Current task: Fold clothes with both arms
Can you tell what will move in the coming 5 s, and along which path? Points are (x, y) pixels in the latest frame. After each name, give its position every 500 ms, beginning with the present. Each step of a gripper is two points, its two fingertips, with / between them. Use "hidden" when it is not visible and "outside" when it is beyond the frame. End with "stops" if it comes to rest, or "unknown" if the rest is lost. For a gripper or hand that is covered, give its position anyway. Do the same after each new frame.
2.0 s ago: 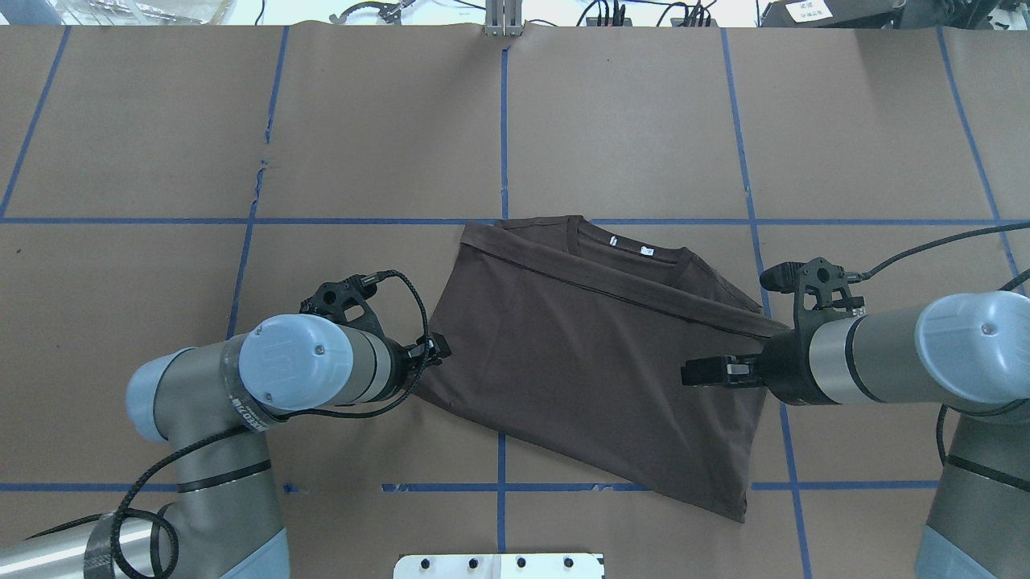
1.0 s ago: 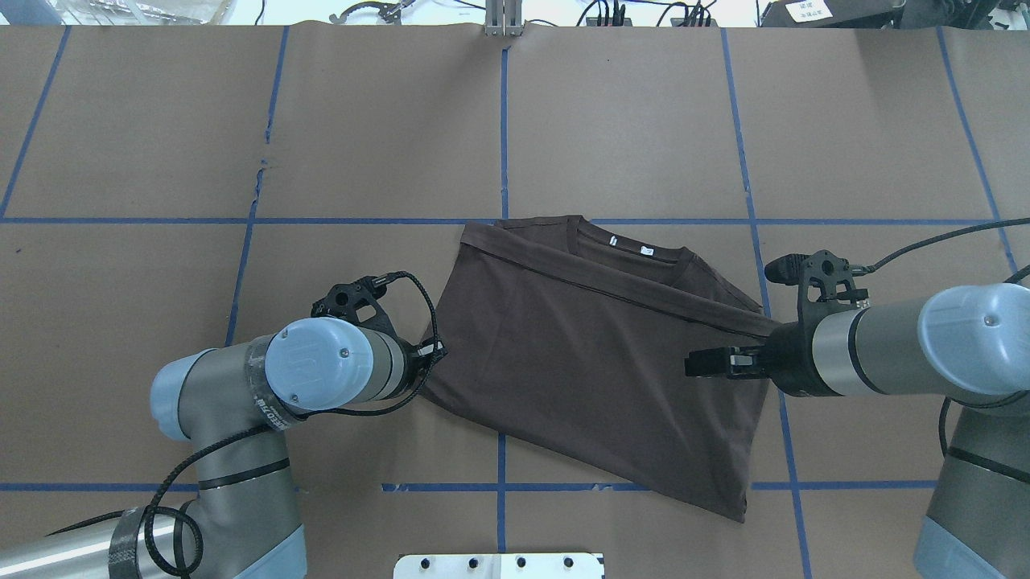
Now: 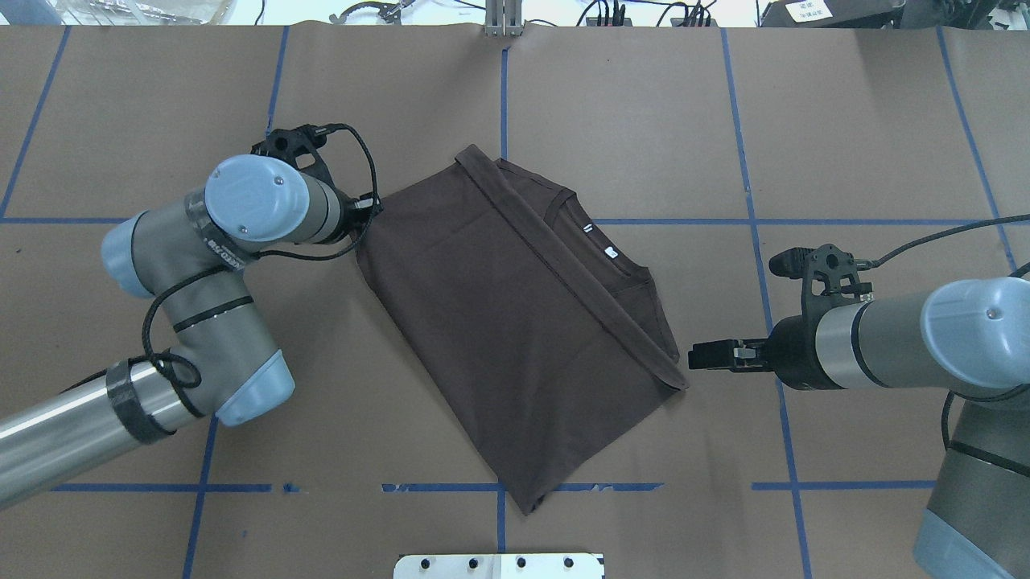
dark brown T-shirt: (518, 320) (506, 287) (509, 269) (509, 261) stops
robot's left gripper: (356, 223)/(358, 222) (402, 153)/(404, 152) (435, 121)/(436, 121) (424, 103)/(441, 99) (356, 90)/(410, 82) (339, 119)/(399, 111) (340, 143)/(401, 136) (346, 152)/(406, 144) (347, 153)/(407, 145) (348, 154)/(408, 145) (356, 162)/(416, 153)
robot's right gripper: (692, 360)/(751, 361) (694, 355)/(753, 357) (695, 353)/(754, 355) (696, 350)/(755, 353) (660, 336)/(721, 340) (589, 345)/(653, 346) (557, 374)/(620, 372) (568, 387)/(630, 385) (580, 392)/(641, 390) (596, 382)/(657, 380) (635, 368)/(696, 365)

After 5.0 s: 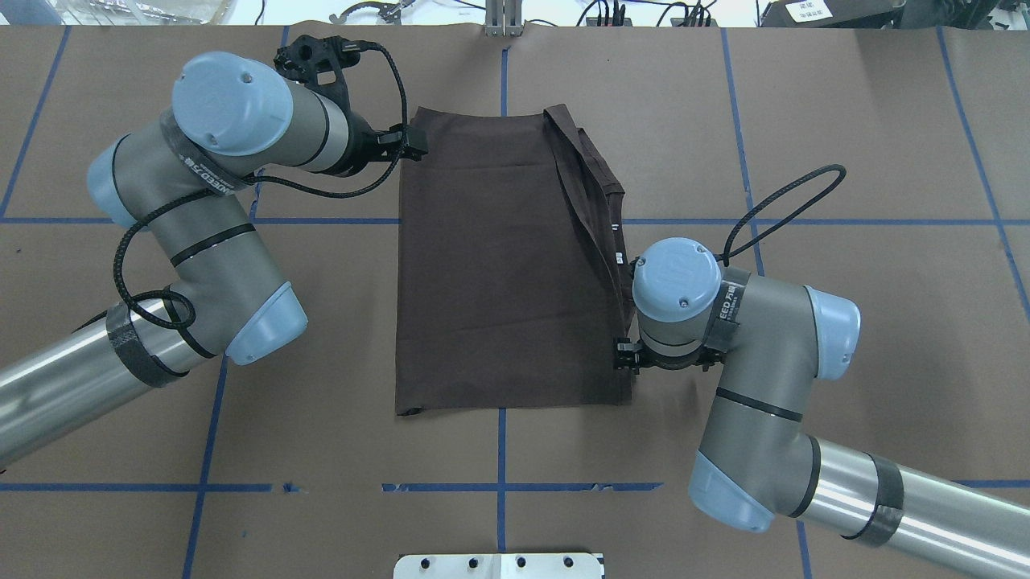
robot's left gripper: (356, 163)/(416, 153) (360, 166)/(420, 156) (364, 174)/(425, 164) (351, 172)/(413, 163) (343, 157)/(405, 147) (337, 150)/(401, 141) (337, 150)/(400, 141) (336, 150)/(399, 141) (336, 150)/(399, 142) (339, 158)/(401, 149) (363, 229)/(422, 210)
robot's right gripper: (636, 368)/(698, 365) (641, 345)/(703, 343) (621, 306)/(684, 300) (589, 247)/(647, 241) (570, 211)/(625, 204) (570, 217)/(624, 210) (577, 214)/(631, 207) (595, 204)/(649, 197) (620, 192)/(674, 184) (609, 181)/(664, 174) (596, 208)/(656, 205)

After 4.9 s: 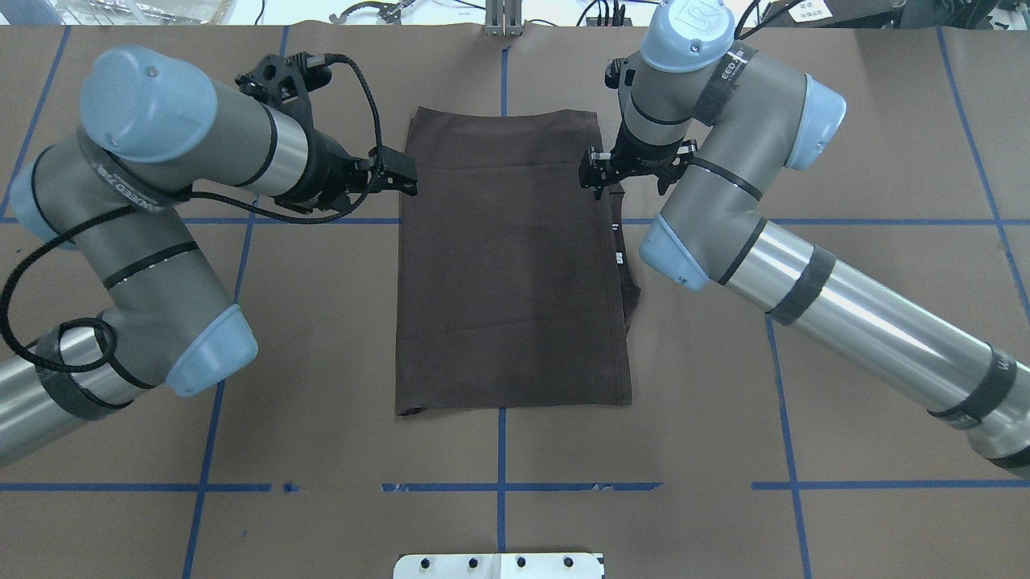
robot's left gripper: (354, 205)/(414, 189) (385, 295)/(437, 262) (391, 373)/(442, 336) (393, 402)/(444, 366) (377, 409)/(428, 374) (380, 410)/(425, 380) (386, 419)/(429, 390) (394, 419)/(427, 396) (400, 415)/(423, 400) (413, 407)/(416, 405) (418, 406)/(420, 405)
robot's right gripper: (599, 196)/(657, 191) (590, 241)/(654, 244) (589, 260)/(654, 266) (589, 263)/(654, 269) (589, 264)/(654, 270) (589, 264)/(654, 270) (589, 263)/(654, 270) (589, 263)/(654, 269) (590, 264)/(655, 270) (591, 264)/(656, 270) (598, 271)/(662, 279)

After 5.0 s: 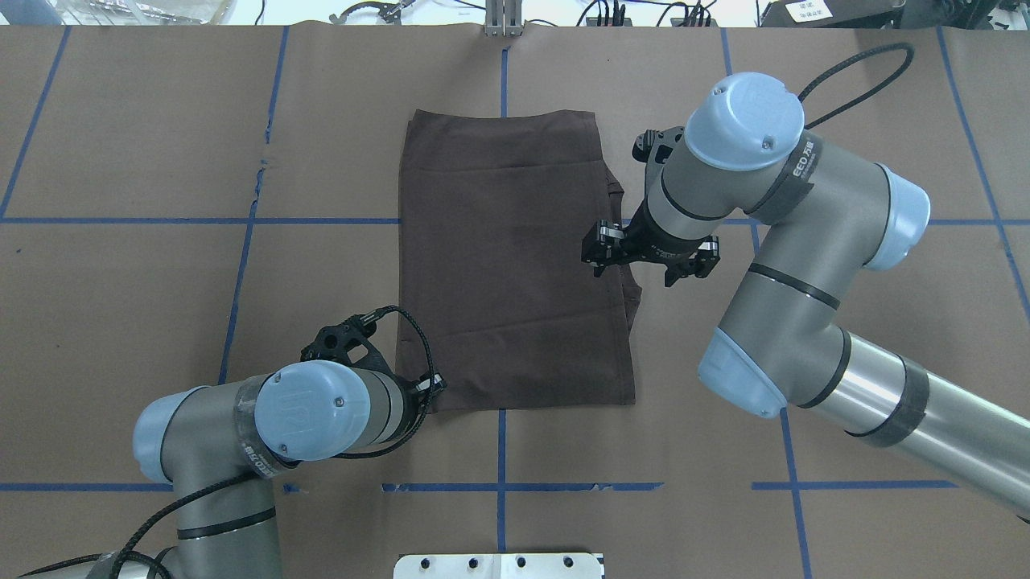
dark brown T-shirt: (513, 262) (513, 262) (513, 262) (513, 262) (513, 262) (513, 262) (513, 264) (513, 267) (513, 267) (501, 300) (500, 313)
robot's left gripper: (418, 406)/(420, 405) (418, 407)/(420, 406) (419, 408)/(420, 407) (420, 408)/(421, 407) (419, 408)/(421, 407) (418, 408)/(420, 407) (418, 408)/(420, 407) (418, 408)/(420, 407) (420, 408)/(421, 407) (411, 445)/(413, 444) (410, 476)/(412, 475)
robot's right gripper: (598, 272)/(662, 280) (581, 318)/(640, 343) (579, 361)/(633, 392) (590, 370)/(644, 400) (592, 366)/(646, 396) (592, 367)/(641, 395) (599, 374)/(627, 390) (604, 378)/(609, 381) (597, 373)/(599, 374) (597, 391)/(599, 392) (593, 428)/(595, 430)

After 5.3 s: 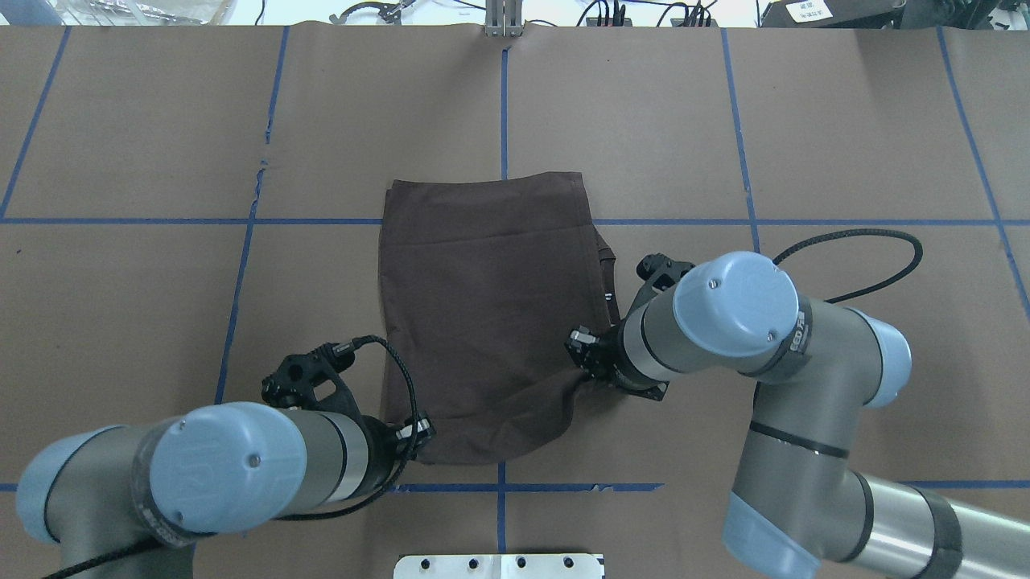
dark brown T-shirt: (500, 317) (501, 289) (502, 261) (500, 254) stops
robot's left gripper: (409, 453)/(410, 452) (390, 349)/(392, 348) (400, 249)/(401, 248) (370, 154)/(393, 140) (341, 142)/(391, 118) (275, 137)/(329, 121) (56, 107)/(121, 115) outside outside outside outside
robot's right gripper: (589, 381)/(591, 383) (569, 282)/(571, 284) (558, 215)/(560, 217) (555, 171)/(566, 180) (562, 122)/(602, 159) (650, 98)/(701, 126) (871, 107)/(930, 117) outside outside outside outside

